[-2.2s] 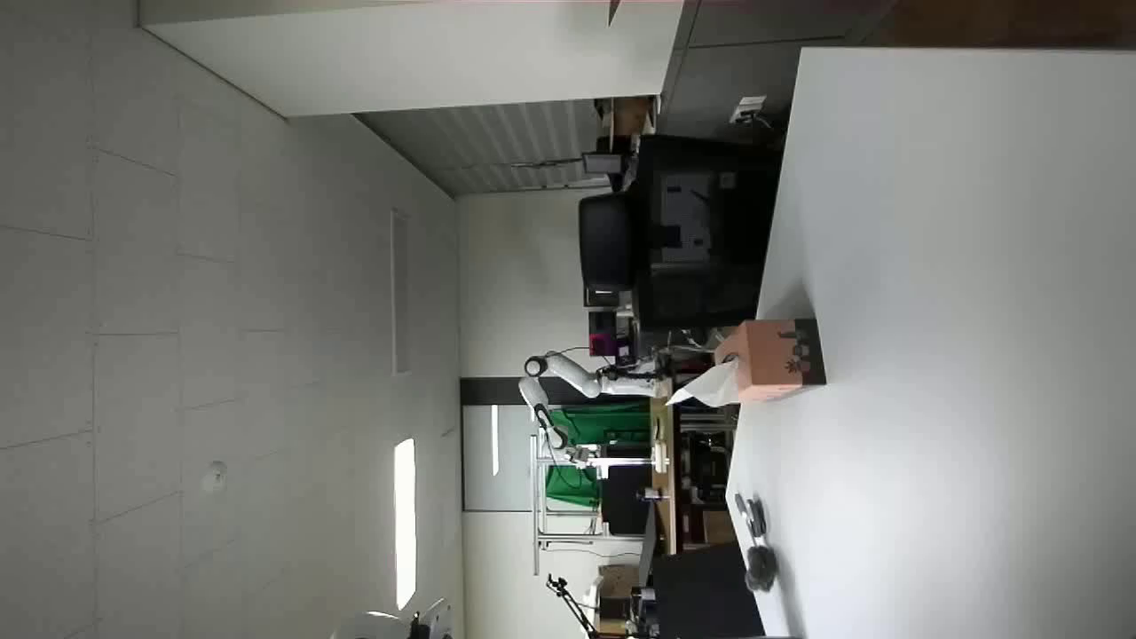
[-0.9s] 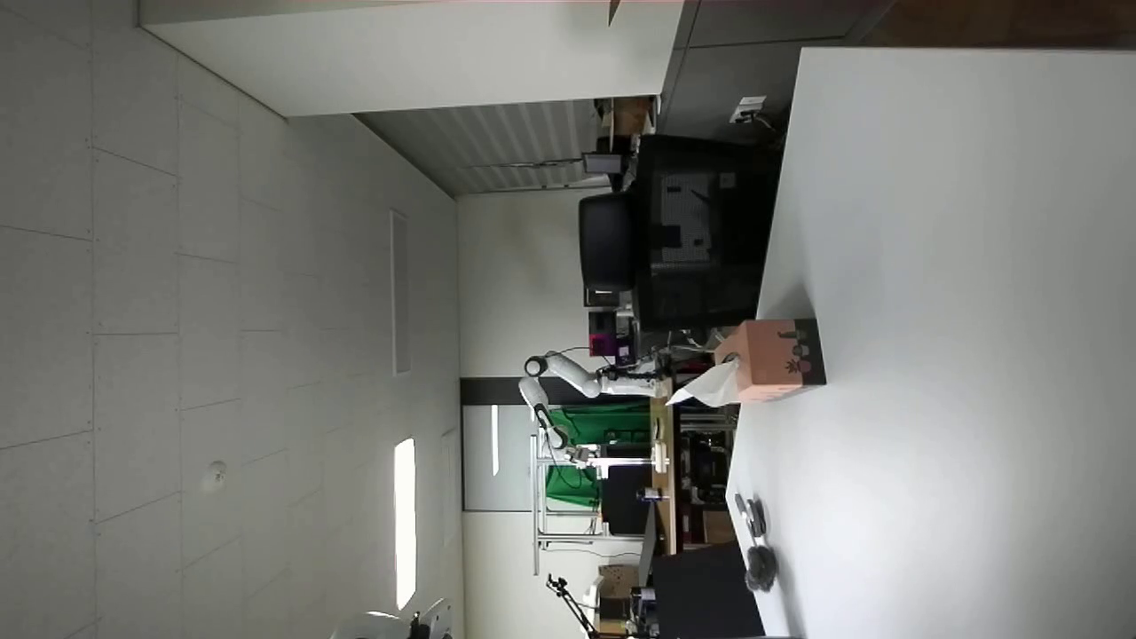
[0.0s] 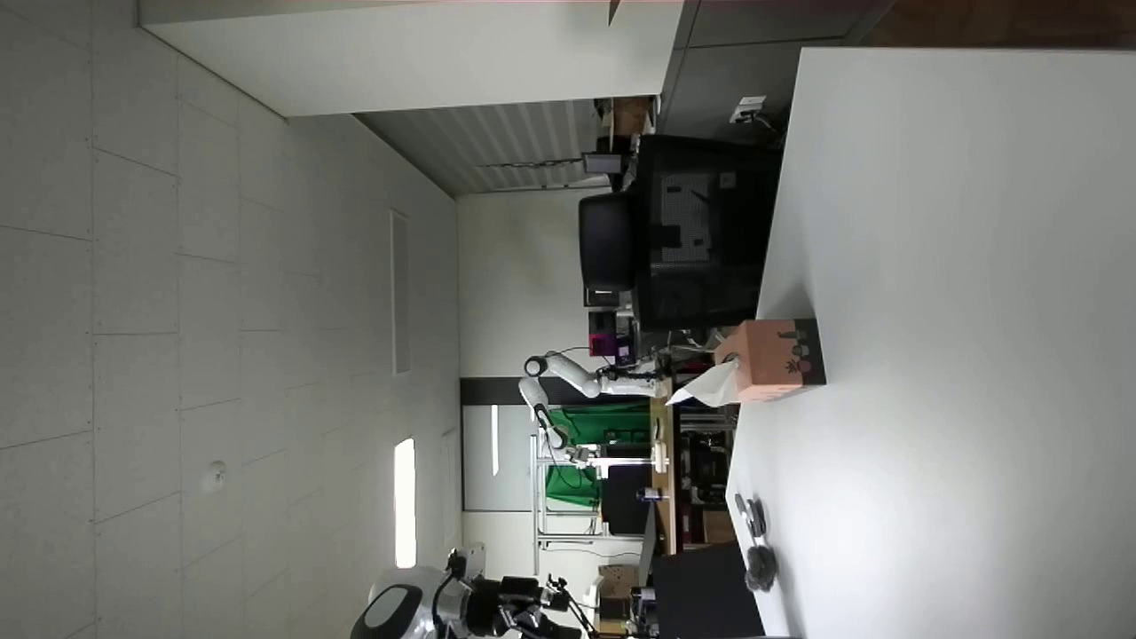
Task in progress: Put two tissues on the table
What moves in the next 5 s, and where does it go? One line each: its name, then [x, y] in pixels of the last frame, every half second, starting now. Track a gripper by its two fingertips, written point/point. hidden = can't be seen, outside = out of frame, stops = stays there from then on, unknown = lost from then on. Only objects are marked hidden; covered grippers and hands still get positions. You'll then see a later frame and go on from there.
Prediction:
gripper: [568, 603]/[578, 635] [585, 505]/[600, 533] [591, 488]/[606, 514] [590, 488]/[605, 513] [592, 466]/[607, 495] [611, 394]/[622, 426] [614, 388]/[624, 421] [613, 388]/[623, 421] [615, 388]/[625, 425] [637, 396]/[646, 439] [657, 393]/[670, 436]

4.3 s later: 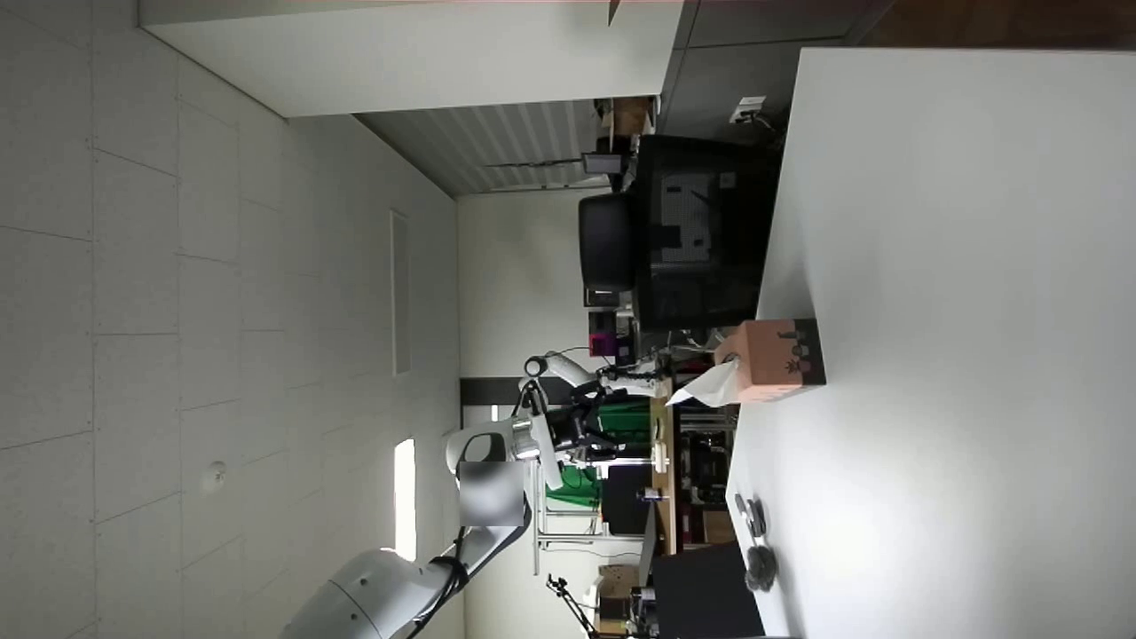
white tissue: [712, 385] [712, 385] [712, 385] [712, 385] [713, 385] [709, 386] [684, 392] [660, 398] [645, 427] [633, 462] [657, 498]
gripper: [626, 392]/[636, 434] [653, 397]/[665, 440] [662, 383]/[677, 425] [674, 378]/[686, 413] [682, 385]/[686, 399] [688, 392]/[688, 392] [660, 389]/[660, 389] [611, 397]/[611, 397] [586, 424]/[586, 425] [575, 453]/[575, 453] [593, 486]/[593, 486]

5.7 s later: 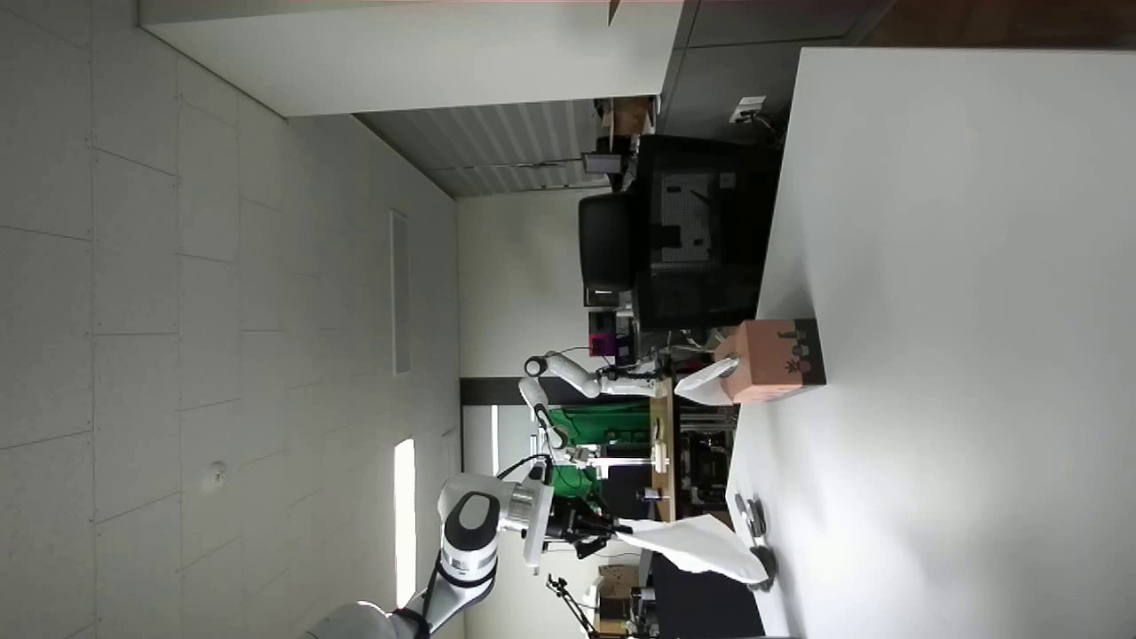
white tissue: [701, 547] [714, 553] [716, 552] [714, 556] [717, 564] [731, 575] [728, 585] [733, 581] [742, 575] [749, 572] [757, 569]
gripper: [631, 531]/[631, 531] [647, 540]/[647, 540] [647, 540]/[647, 540] [649, 538]/[649, 538] [657, 547]/[657, 548] [677, 560]/[676, 561] [667, 572]/[666, 572] [671, 564]/[671, 564] [678, 565]/[678, 565] [680, 568]/[679, 568] [685, 573]/[685, 574]

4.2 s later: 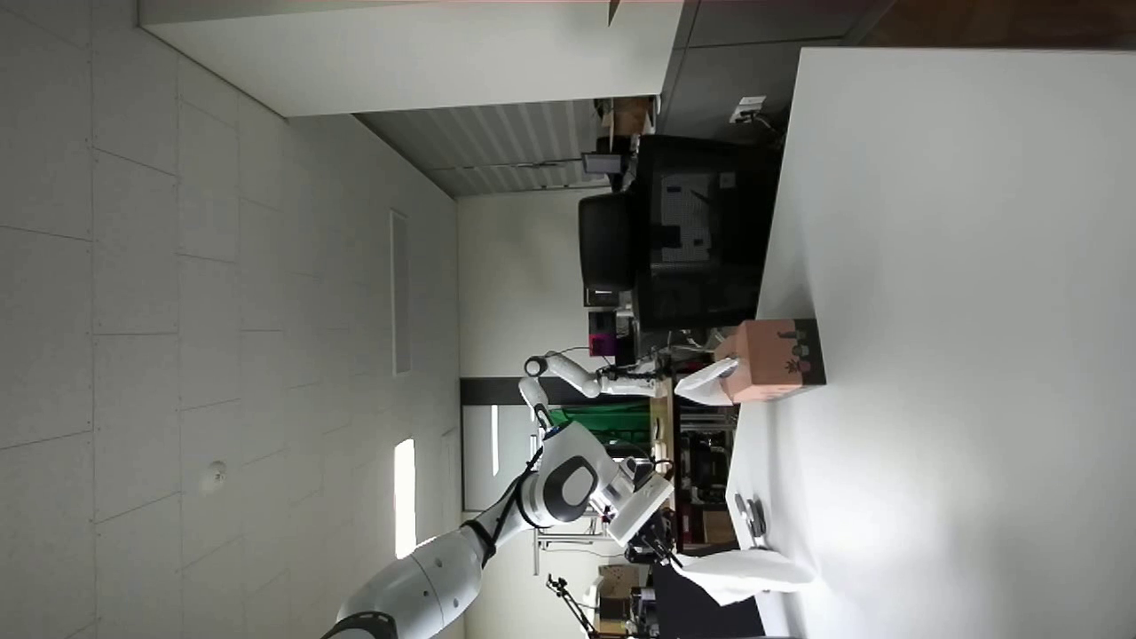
white tissue: [744, 573] [752, 571] [760, 568] [770, 564] [784, 550] [798, 537] [808, 534] stops
gripper: [678, 565]/[678, 565] [682, 572]/[682, 573] [688, 570]/[687, 570] [709, 544]/[709, 544] [734, 521]/[734, 521] [757, 511]/[744, 529] [747, 486]/[730, 528] [723, 479]/[714, 526] [708, 458]/[702, 504] [708, 456]/[700, 501] [704, 449]/[697, 493]

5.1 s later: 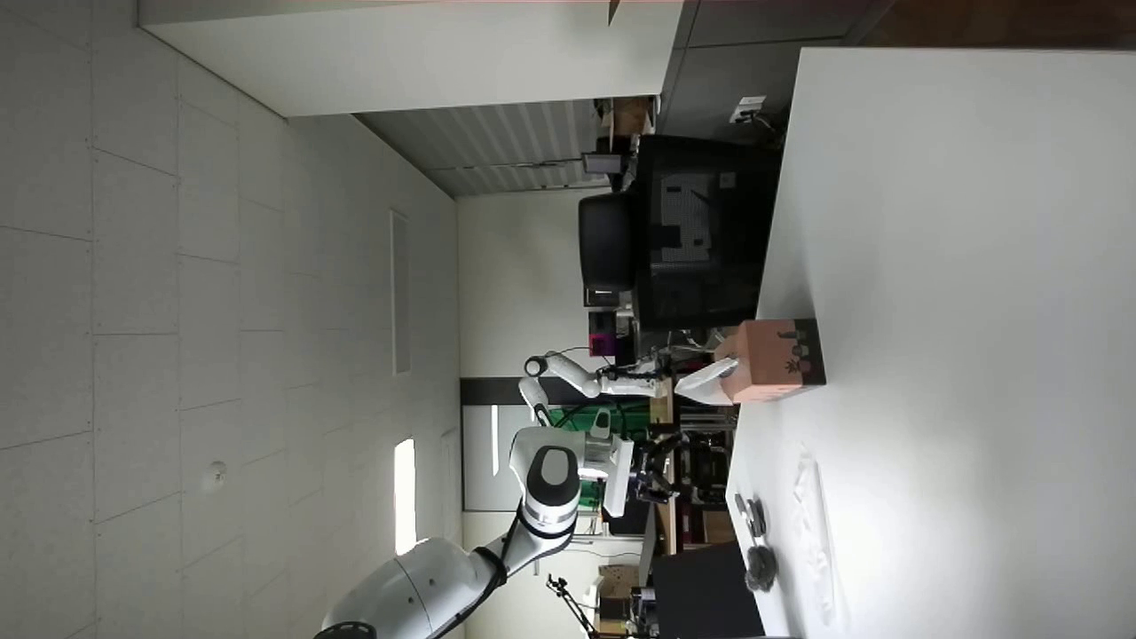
gripper: [699, 444]/[692, 486] [684, 416]/[677, 450] [684, 403]/[677, 427] [675, 403]/[671, 414] [677, 396]/[672, 404] [679, 385]/[670, 396] [692, 389]/[679, 395] [697, 386]/[680, 388] [707, 384]/[691, 386] [707, 383]/[701, 383] [692, 379]/[692, 380]

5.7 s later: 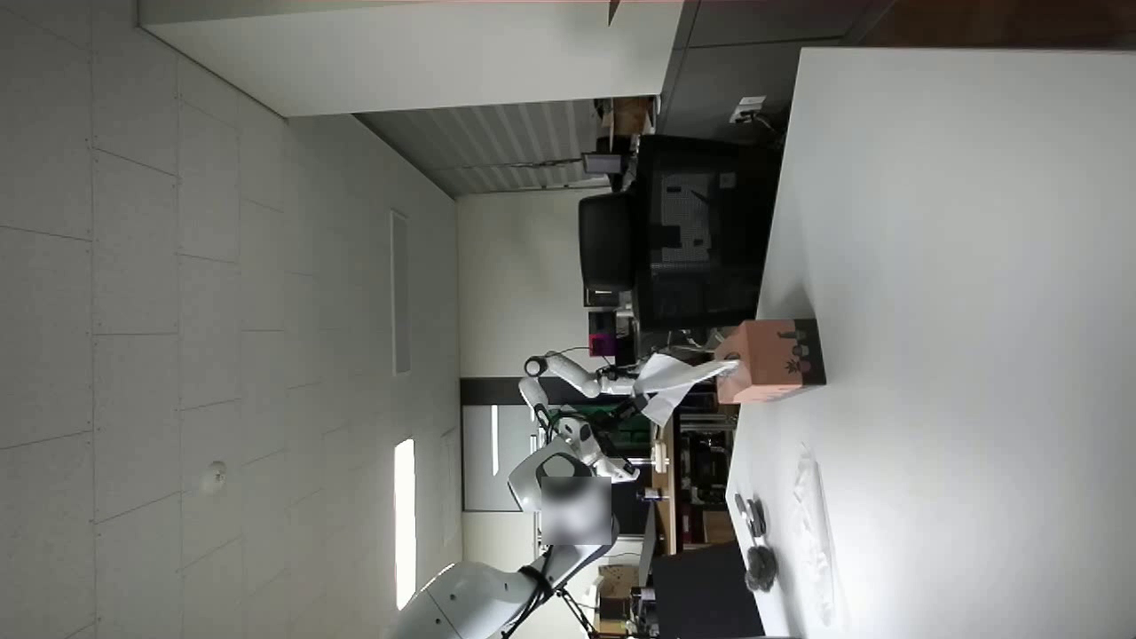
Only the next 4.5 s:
white tissue: [673, 383] [651, 415] [646, 467] [677, 502] [731, 515] [771, 519] [779, 522] [781, 521] [786, 520] [792, 518]
gripper: [651, 389]/[651, 389] [625, 427]/[625, 427] [623, 477]/[623, 477] [648, 512]/[648, 512] [698, 525]/[698, 526] [733, 534]/[733, 535] [749, 539]/[748, 540] [739, 516]/[735, 536] [724, 489]/[718, 525] [705, 457]/[702, 493]

